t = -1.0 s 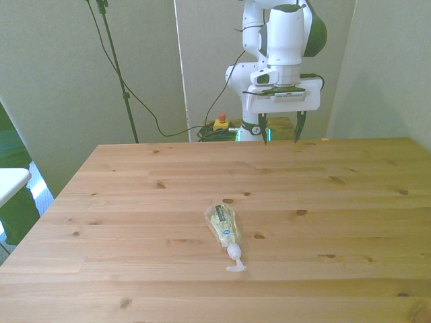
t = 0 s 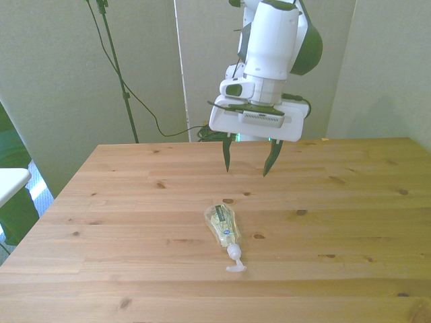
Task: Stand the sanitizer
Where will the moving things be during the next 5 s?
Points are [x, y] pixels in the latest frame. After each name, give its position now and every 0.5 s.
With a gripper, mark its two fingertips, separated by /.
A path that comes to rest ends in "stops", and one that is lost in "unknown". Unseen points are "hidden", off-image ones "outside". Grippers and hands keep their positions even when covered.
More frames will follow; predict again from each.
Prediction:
clear sanitizer pump bottle: [226, 233] [226, 233] [226, 233] [226, 233] [226, 233] [227, 234] [233, 235] [245, 229] [251, 222] [246, 213] [239, 212]
robot gripper: [228, 172]/[264, 177] [219, 216]/[260, 221] [219, 248]/[262, 251] [217, 261]/[258, 265] [215, 266]/[253, 268] [219, 266]/[244, 268] [225, 265]/[238, 268] [231, 249]/[242, 253] [231, 225]/[241, 232] [227, 200]/[234, 209] [224, 187]/[229, 198]

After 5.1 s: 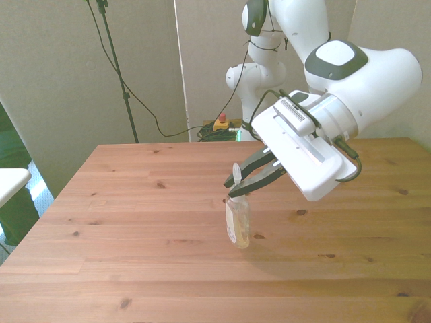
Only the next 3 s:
clear sanitizer pump bottle: [238, 213] [234, 225] stops
robot gripper: [224, 185]/[228, 196] [223, 197]/[226, 207] [221, 196]/[227, 214] [218, 195]/[229, 220] [216, 194]/[230, 226] [229, 183]/[251, 209] [241, 172]/[272, 192]

